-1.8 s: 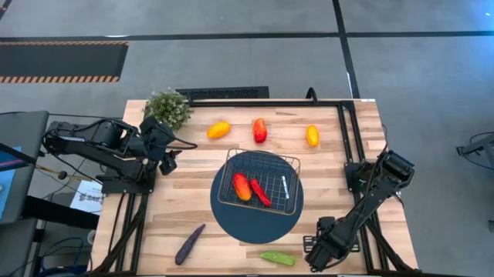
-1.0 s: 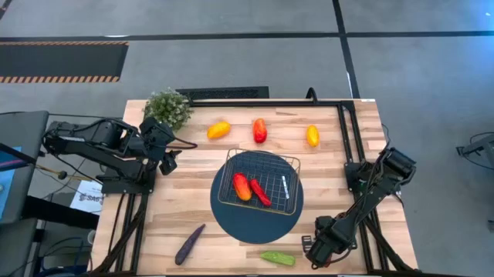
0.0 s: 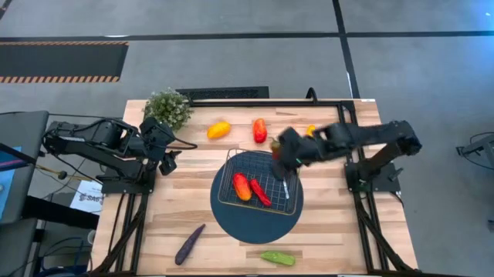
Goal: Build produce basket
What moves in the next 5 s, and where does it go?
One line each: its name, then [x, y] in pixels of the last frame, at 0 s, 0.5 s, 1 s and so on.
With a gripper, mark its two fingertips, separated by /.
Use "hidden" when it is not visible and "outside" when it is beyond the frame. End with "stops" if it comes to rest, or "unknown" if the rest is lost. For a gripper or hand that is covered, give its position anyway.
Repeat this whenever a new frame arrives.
dark red pepper: [276, 154] [254, 177] [252, 189] [252, 191] [252, 193] stops
robot's right gripper: [274, 163]/[277, 160] [259, 184]/[261, 181] [264, 193]/[266, 190] [264, 186]/[266, 183] [262, 188]/[265, 185] [259, 188]/[261, 186] [257, 188]/[260, 186] [257, 191]/[259, 189] [257, 193]/[260, 191] [256, 198]/[262, 190] [249, 197]/[255, 190]

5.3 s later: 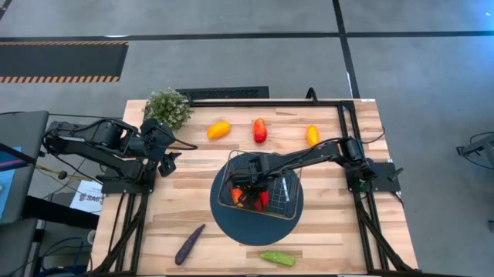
robot's right gripper: [252, 196]/[259, 188] [250, 203]/[257, 194] [273, 248]/[281, 238] [282, 272]/[289, 261] [280, 274]/[286, 263] [274, 270]/[281, 260] [278, 271]/[287, 259] [279, 274]/[288, 262] [278, 272]/[287, 260] [277, 271]/[286, 258] [279, 264]/[287, 251]

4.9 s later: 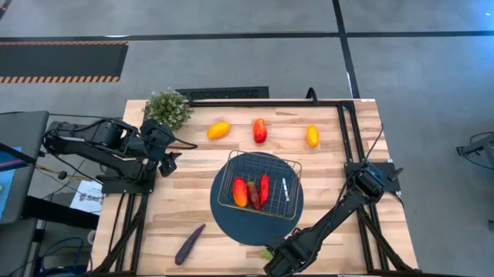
light green gourd: [277, 257] [277, 256] [276, 252] [275, 249] [270, 246] [261, 225] [265, 188] [268, 173] [275, 159] [284, 170] [270, 174]
robot's right gripper: [280, 266]/[288, 253] [279, 264]/[286, 251] [281, 269]/[288, 256] [281, 268]/[286, 259] [276, 272]/[279, 266] [267, 235]/[271, 230] [262, 192]/[267, 188] [273, 196]/[278, 192] [277, 175]/[282, 171] [289, 182]/[294, 179] [263, 189]/[268, 187]

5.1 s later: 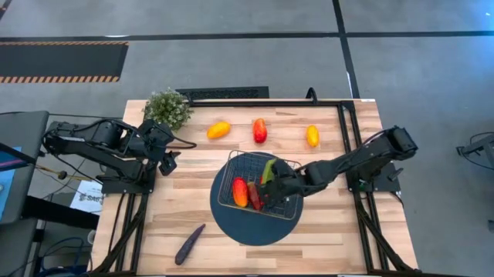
light green gourd: [268, 174] [269, 187] hidden hidden hidden [268, 194] stops
robot's right gripper: [262, 190]/[267, 188] [263, 199]/[268, 198] [266, 200]/[271, 198] [267, 199]/[272, 197] [268, 203]/[273, 201] [267, 204]/[274, 201] [262, 204]/[267, 202] [248, 200]/[254, 196] [248, 176]/[253, 172] [288, 155]/[294, 150] [309, 139]/[317, 132]

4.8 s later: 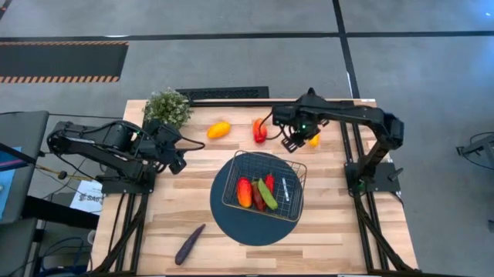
robot's right gripper: [303, 143]/[310, 138] [315, 146]/[326, 138] [307, 142]/[318, 135] [306, 135]/[318, 133] [303, 136]/[315, 134] [305, 143]/[317, 140] [308, 138]/[320, 136] [305, 134]/[316, 127] [308, 138]/[316, 129] [309, 137]/[315, 127] [312, 140]/[317, 129]

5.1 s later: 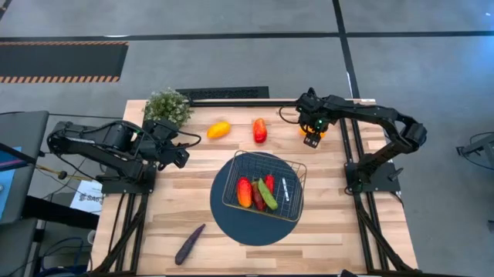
yellow mango: [312, 132] [312, 132] [311, 132] [311, 132] [312, 132] [310, 133] [311, 133] [312, 134] [300, 122] [291, 151] [286, 176]
robot's right gripper: [312, 138]/[317, 128] [310, 133]/[316, 123] [308, 134]/[314, 124] [308, 135]/[315, 126] [308, 134]/[316, 126] [305, 134]/[313, 127] [305, 138]/[312, 131] [307, 136]/[311, 133] [298, 122]/[302, 119] [285, 150]/[289, 146] [279, 185]/[285, 183]

